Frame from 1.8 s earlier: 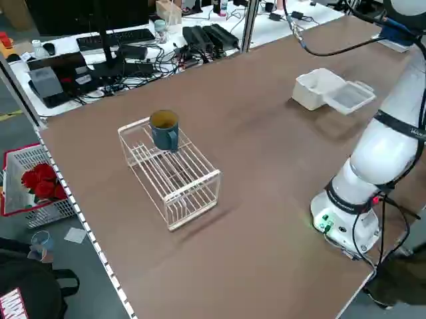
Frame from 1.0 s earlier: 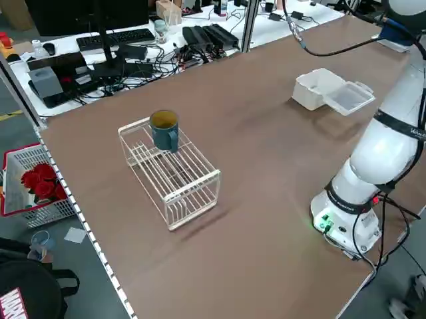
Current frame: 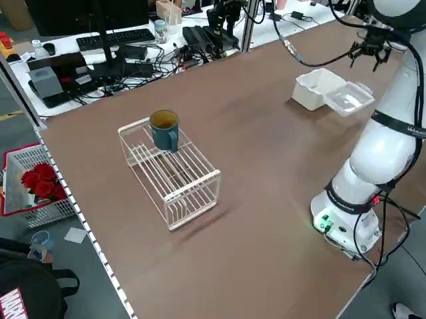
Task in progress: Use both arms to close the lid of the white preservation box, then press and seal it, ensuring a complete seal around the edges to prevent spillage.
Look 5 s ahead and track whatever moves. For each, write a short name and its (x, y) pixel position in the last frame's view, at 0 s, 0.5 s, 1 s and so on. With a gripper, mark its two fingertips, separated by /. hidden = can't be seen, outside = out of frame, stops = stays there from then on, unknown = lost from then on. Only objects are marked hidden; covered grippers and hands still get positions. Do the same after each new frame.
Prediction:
translucent white box lid: (349, 98) (349, 98) (349, 99) (349, 99) (348, 98) (348, 94) (348, 86) (347, 79) (341, 74) (333, 71) (326, 69)
left gripper: (217, 37)/(230, 35) (223, 44)/(232, 41) (229, 50)/(233, 47) (230, 51)/(233, 49) (229, 52)/(233, 49) (230, 52)/(233, 49) (232, 52)/(235, 50) (235, 52)/(237, 50) (237, 54)/(240, 52) (240, 55)/(243, 53) (245, 57)/(248, 55)
right gripper: (351, 67)/(373, 71) (353, 85)/(375, 88) (356, 102)/(376, 106) (357, 105)/(371, 108) (359, 105)/(365, 107) (359, 96)/(362, 98) (359, 80)/(362, 82) (359, 65)/(362, 66) (345, 56)/(352, 59) (329, 48)/(340, 54) (316, 45)/(329, 52)

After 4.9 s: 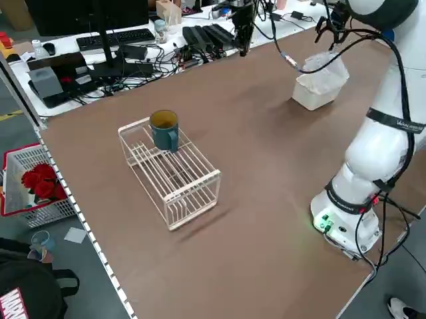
translucent white box lid: (326, 68) (324, 71) (322, 75) stops
left gripper: (242, 56)/(245, 54) (255, 61)/(258, 59) (268, 66)/(270, 64) (278, 71)/(281, 69) (287, 76)/(290, 74) (296, 81)/(299, 79) (300, 83)/(302, 81) (302, 84)/(304, 82) (302, 85)/(304, 83) (301, 88)/(304, 86) (301, 92)/(304, 90)
right gripper: (315, 43)/(330, 50) (316, 54)/(325, 60) (316, 66)/(321, 69) (316, 71)/(319, 72) stops

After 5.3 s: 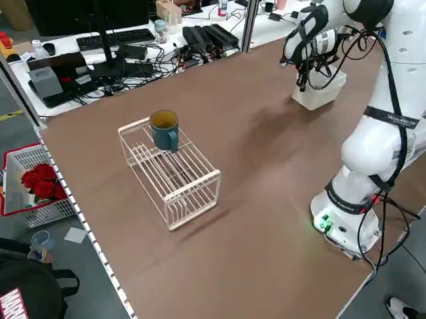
left gripper: (301, 92)/(304, 90) (302, 91)/(304, 89) (301, 91)/(304, 89) (297, 93)/(300, 91) (305, 81)/(308, 79) (314, 69)/(317, 67) (322, 61)/(325, 59) (327, 67)/(329, 65) stops
right gripper: (316, 71)/(319, 72) (316, 71)/(319, 72) (316, 70)/(319, 72) (317, 66)/(320, 68) (327, 64)/(330, 65) (337, 62)/(340, 63) (344, 61)/(347, 62) (342, 67)/(345, 68) (340, 68)/(343, 70) stops

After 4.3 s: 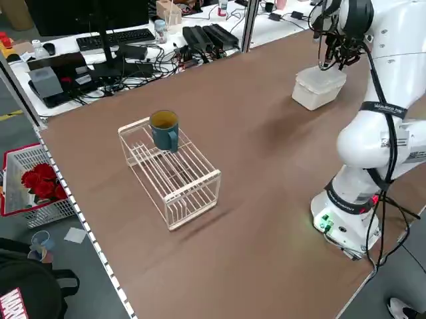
left gripper: (325, 68)/(328, 66) (325, 68)/(327, 66) (324, 68)/(327, 66) (324, 68)/(327, 66) (323, 68)/(326, 66) (315, 70)/(318, 68) (307, 72)/(310, 71) stops
right gripper: (339, 69)/(341, 70) (340, 70)/(342, 71) (341, 71)/(343, 72) (341, 72)/(344, 73) (341, 70)/(344, 72) (327, 64)/(330, 65) (313, 57)/(315, 58) (309, 61)/(311, 62) (308, 64)/(310, 66) (307, 67)/(309, 69) (306, 69)/(309, 71)

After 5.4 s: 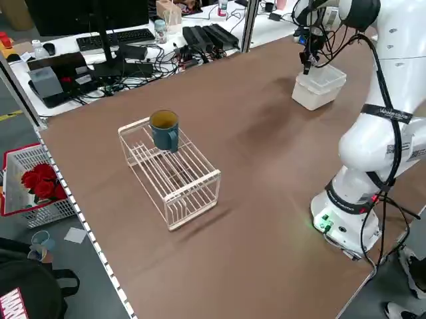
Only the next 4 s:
left gripper: (305, 74)/(308, 72) (305, 74)/(308, 72) (305, 74)/(308, 72) (306, 74)/(308, 72) (294, 54)/(297, 52) (283, 33)/(286, 31) outside outside outside

